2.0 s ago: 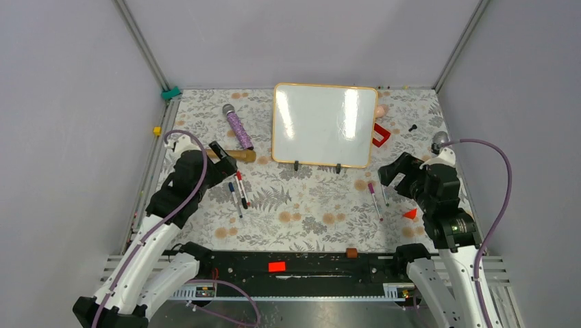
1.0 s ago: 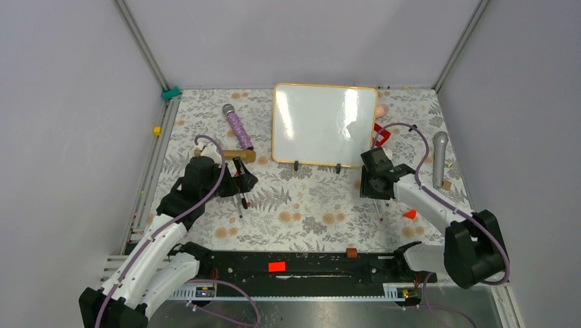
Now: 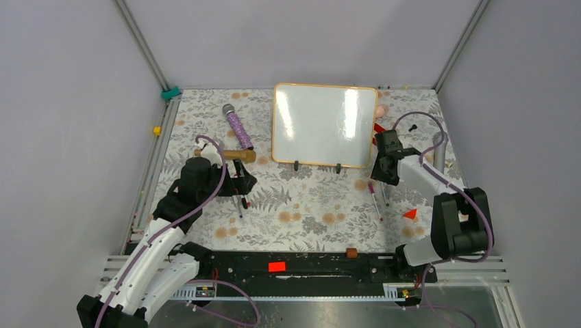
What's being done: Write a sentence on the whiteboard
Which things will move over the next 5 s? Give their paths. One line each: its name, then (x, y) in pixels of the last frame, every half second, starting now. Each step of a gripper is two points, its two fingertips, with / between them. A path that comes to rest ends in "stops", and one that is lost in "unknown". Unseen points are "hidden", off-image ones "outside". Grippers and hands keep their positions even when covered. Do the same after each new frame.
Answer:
white marker with pink cap: (375, 201) (375, 201) (353, 198) (333, 195) stops
green marker with white barrel: (383, 189) (378, 189) (377, 190) (377, 190) (368, 187) (356, 182) (343, 176) (319, 179) (306, 186) (302, 191) (301, 189)
green marker cap: hidden hidden hidden hidden hidden hidden (339, 158) (315, 161) (299, 167) (294, 173) (292, 172)
robot's left gripper: (232, 180)/(255, 179) (233, 180)/(256, 179) (233, 180)/(256, 179) (233, 180)/(256, 179) (234, 180)/(257, 180) (234, 181)/(257, 180) (259, 176)/(277, 175) (288, 172)/(299, 170) (294, 170)/(302, 168) stops
robot's right gripper: (378, 179)/(388, 182) (377, 181)/(381, 183) (383, 184)/(383, 184) (374, 186)/(382, 190) (376, 192)/(380, 194) (377, 189)/(378, 189) (354, 172)/(354, 172) (315, 183)/(315, 182) (304, 185)/(304, 185) (300, 189)/(301, 189) (298, 191)/(301, 189)

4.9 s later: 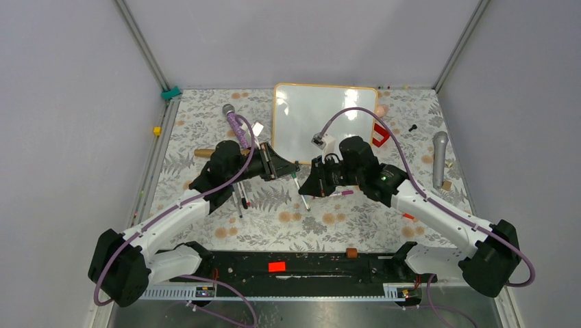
green marker with white barrel: (301, 191) (293, 171) (290, 155) (290, 153) (293, 156) (313, 168) hidden hidden hidden hidden (314, 199)
green marker cap: (293, 174) (283, 157) (277, 143) (276, 141) (263, 135) (263, 152) hidden hidden hidden (272, 193) hidden
robot's left gripper: (298, 168)/(299, 168) (285, 149)/(286, 148) (279, 134)/(278, 133) (278, 132)/(277, 131) (266, 128)/(266, 128) (262, 144)/(263, 142) (260, 186)/(262, 185) (251, 188)/(264, 183) (269, 171)/(288, 178) (291, 185)/(297, 210) (300, 196)/(302, 212)
robot's right gripper: (300, 191)/(300, 190) (295, 180)/(304, 174) (287, 159)/(291, 158) (287, 152)/(288, 152) (294, 159)/(294, 158) (316, 172)/(317, 172) (318, 183)/(319, 183) (322, 188)/(323, 188) (318, 195)/(320, 195) (311, 201)/(312, 200) (306, 203)/(307, 203)

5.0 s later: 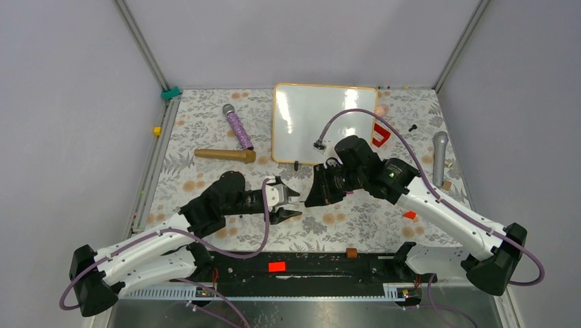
robot's left gripper: (300, 196)/(302, 212) (305, 205)/(305, 207) (303, 202)/(303, 207) (301, 198)/(302, 207) (301, 200)/(302, 208) (301, 205)/(301, 206) (301, 205)/(301, 207) (300, 206)/(300, 208) (292, 185)/(299, 205) (269, 184)/(290, 199) (253, 187)/(277, 191)
robot's right gripper: (306, 204)/(307, 203) (303, 205)/(305, 204) (302, 203)/(303, 203) (304, 204)/(305, 204) (306, 204)/(307, 203) (305, 202)/(308, 201) (302, 202)/(305, 202) (302, 203)/(304, 203) (315, 205)/(317, 205) (347, 209)/(349, 209) (367, 200)/(369, 200)

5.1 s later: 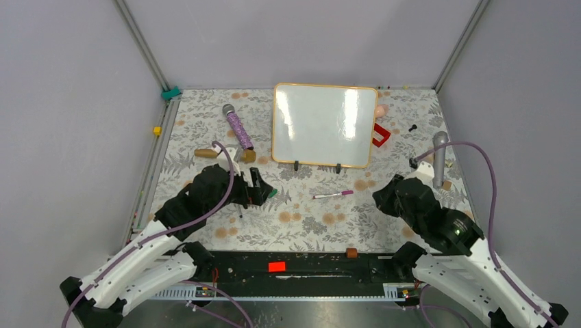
robot's left gripper: (248, 184)/(272, 187) (245, 181)/(268, 179) (246, 177)/(269, 173) (246, 162)/(268, 156) (251, 127)/(263, 114) (259, 111)/(260, 111) (275, 121)/(275, 120) (281, 130)/(281, 129) (281, 127)/(281, 127) (282, 131)/(282, 131) (280, 136)/(280, 136)
robot's right gripper: (375, 194)/(376, 194) (373, 186)/(375, 186) (382, 182)/(384, 182) (395, 161)/(398, 162) (387, 128)/(388, 129) (383, 120)/(384, 122) (374, 123)/(375, 124) (379, 117)/(379, 118) (365, 103)/(365, 104) (359, 101)/(359, 103) (357, 117)/(357, 118)

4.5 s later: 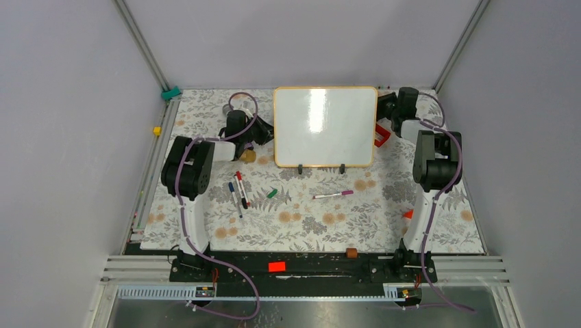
whiteboard with yellow frame: (325, 127) (328, 130) (331, 132) (331, 133) (332, 136) (333, 146) stops
robot's left gripper: (282, 131)/(282, 131) (280, 136)/(280, 136) (280, 139)/(280, 139) (285, 130)/(285, 130) (286, 144)/(286, 143) (287, 150)/(288, 150) (268, 144)/(270, 141) (263, 157)/(277, 151) (250, 169)/(270, 165) (239, 173)/(260, 172) (254, 174)/(273, 180)
robot's right gripper: (359, 101)/(359, 103) (357, 117)/(357, 118) (358, 120)/(358, 122) (359, 119)/(359, 120) (360, 120)/(360, 121) (361, 125)/(361, 126) (383, 106)/(383, 107) (408, 106)/(408, 108) (394, 103)/(395, 104) (359, 118)/(361, 118) (338, 131)/(340, 131)

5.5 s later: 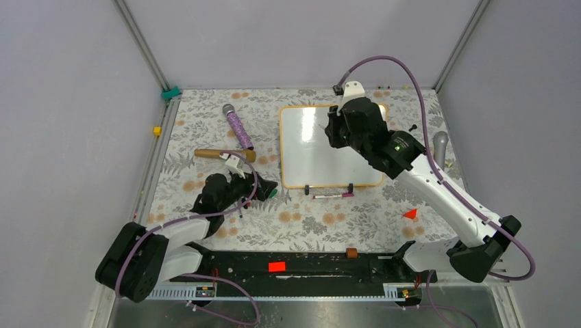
green marker with white barrel: hidden (326, 127) (325, 128) (318, 130) (310, 131) (313, 134) (319, 137) stops
robot's left gripper: (260, 177)/(276, 182) (265, 168)/(281, 172) (272, 169)/(285, 174) (280, 173)/(289, 176) (280, 172)/(289, 175) (278, 172)/(292, 178) (279, 171)/(291, 177) (281, 172)/(288, 172) (286, 170)/(287, 166) (286, 170)/(286, 164) (286, 169)/(286, 160)
robot's right gripper: (327, 130)/(329, 129) (321, 128)/(323, 128) (320, 129)/(322, 128) (307, 129)/(309, 128) (303, 130)/(305, 129) (307, 134)/(308, 133) (314, 136)/(316, 136) stops

